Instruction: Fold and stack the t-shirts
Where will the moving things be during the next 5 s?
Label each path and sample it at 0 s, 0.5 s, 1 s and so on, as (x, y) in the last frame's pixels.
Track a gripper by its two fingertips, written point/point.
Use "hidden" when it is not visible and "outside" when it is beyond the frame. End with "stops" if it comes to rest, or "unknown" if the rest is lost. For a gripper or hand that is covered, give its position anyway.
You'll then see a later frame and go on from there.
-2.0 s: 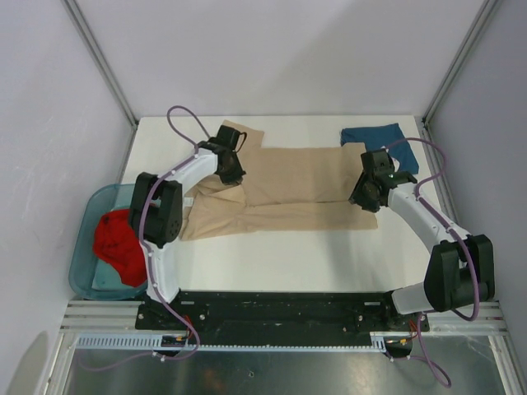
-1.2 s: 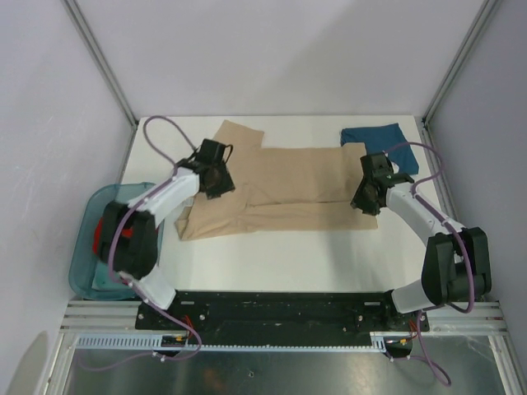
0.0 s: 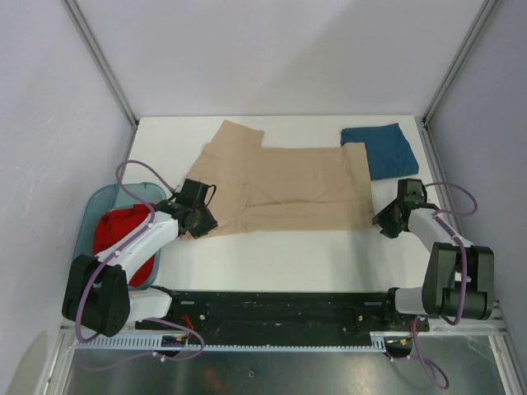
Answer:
tan t-shirt: (278, 187) (278, 187) (282, 191) (282, 192) (283, 193) (283, 195) (284, 208) (285, 220) stops
robot's left gripper: (208, 231)/(214, 227) (206, 232)/(212, 229) (198, 243)/(203, 239) (190, 247)/(196, 242) (189, 235)/(189, 235) (183, 239)/(183, 239) (180, 257)/(180, 257) (174, 273)/(183, 262) (191, 192)/(208, 185) (221, 150)/(233, 148) (230, 149)/(240, 147)
robot's right gripper: (375, 224)/(381, 230) (376, 227)/(376, 227) (387, 229)/(387, 229) (388, 229)/(388, 229) (388, 229)/(388, 229) (391, 235)/(391, 235) (398, 258)/(398, 258) (397, 260)/(405, 274) (375, 206)/(388, 219) (362, 192)/(375, 202) (359, 182)/(372, 191)

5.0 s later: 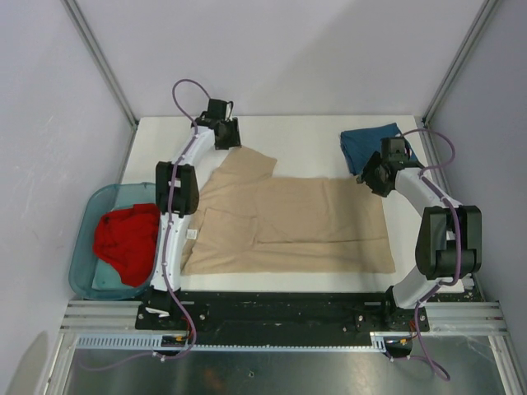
robot's left gripper: (230, 149)/(240, 147) (232, 149)/(241, 147) (238, 149)/(238, 149) (237, 148)/(237, 148) (237, 147)/(237, 147) (236, 147)/(236, 147) (236, 147)/(236, 147) (234, 143)/(234, 143) (226, 129)/(226, 129) (224, 136)/(224, 136) (211, 167)/(211, 167)
robot's right gripper: (359, 182)/(372, 190) (358, 182)/(371, 190) (358, 180)/(371, 189) (368, 172)/(379, 179) (378, 170)/(384, 174) (377, 171)/(382, 174) (378, 174)/(380, 176) (380, 173)/(380, 173) (388, 172)/(388, 172) (391, 173)/(391, 173) (395, 192)/(395, 192)

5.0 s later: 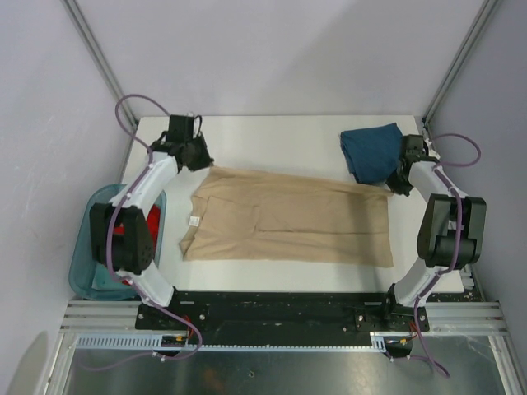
robot's left gripper: (211, 164)/(211, 164) (203, 198)/(203, 198) (200, 193)/(200, 193) (201, 206)/(201, 206) (199, 203)/(199, 203) (199, 214)/(199, 214) (199, 216)/(199, 216) (201, 216)/(201, 216) (201, 216)/(201, 216) (202, 203)/(202, 203) (205, 181)/(205, 181)
robot's right gripper: (395, 191)/(395, 191) (394, 215)/(394, 215) (395, 214)/(395, 214) (392, 223)/(392, 223) (396, 223)/(396, 223) (393, 224)/(399, 230) (387, 221)/(394, 227) (385, 229)/(391, 235) (387, 231)/(390, 234) (394, 216)/(394, 216) (392, 210)/(392, 210)

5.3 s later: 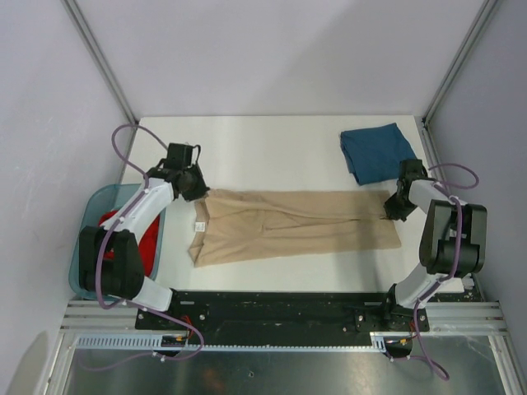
robot's left gripper: (206, 194)/(206, 194) (207, 205)/(207, 205) (208, 205)/(208, 205) (209, 199)/(209, 199) (209, 199)/(209, 199) (209, 198)/(209, 198) (210, 171)/(210, 171) (213, 151)/(213, 151) (210, 188)/(210, 188) (211, 206)/(211, 206) (206, 206)/(206, 206)
robot's right gripper: (391, 218)/(391, 218) (392, 229)/(393, 230) (395, 216)/(396, 217) (398, 208)/(400, 210) (393, 218)/(397, 221) (394, 221)/(394, 221) (400, 198)/(400, 198) (400, 173)/(400, 173) (401, 185)/(401, 185) (399, 209)/(399, 209) (401, 212)/(401, 212)

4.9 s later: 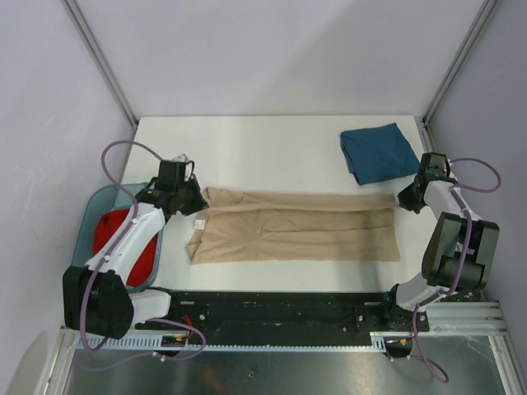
robot's left gripper: (207, 206)/(207, 206) (206, 218)/(206, 218) (202, 215)/(202, 215) (203, 229)/(203, 229) (203, 228)/(203, 228) (204, 231)/(204, 231) (206, 236)/(206, 236) (206, 238)/(206, 238) (211, 249)/(211, 249) (216, 247)/(216, 247) (222, 254)/(222, 254)
robot's right gripper: (403, 205)/(403, 205) (401, 220)/(401, 220) (402, 219)/(402, 219) (402, 224)/(402, 224) stops

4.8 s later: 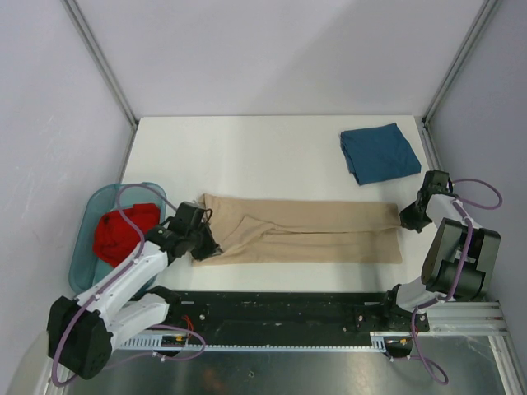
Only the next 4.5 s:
robot's left gripper: (221, 251)/(221, 251) (226, 257)/(226, 257) (226, 257)/(226, 257) (229, 239)/(235, 237) (220, 244)/(227, 241) (212, 257)/(220, 251) (214, 259)/(219, 255) (216, 257)/(216, 257) (217, 244)/(217, 244) (217, 241)/(217, 241)
robot's right gripper: (404, 225)/(404, 225) (404, 225)/(404, 225) (402, 222)/(408, 228) (359, 196)/(367, 200) (267, 200)/(275, 197) (245, 217)/(254, 212) (244, 222)/(252, 217) (249, 222)/(250, 221) (261, 220)/(261, 220) (271, 228)/(271, 228)

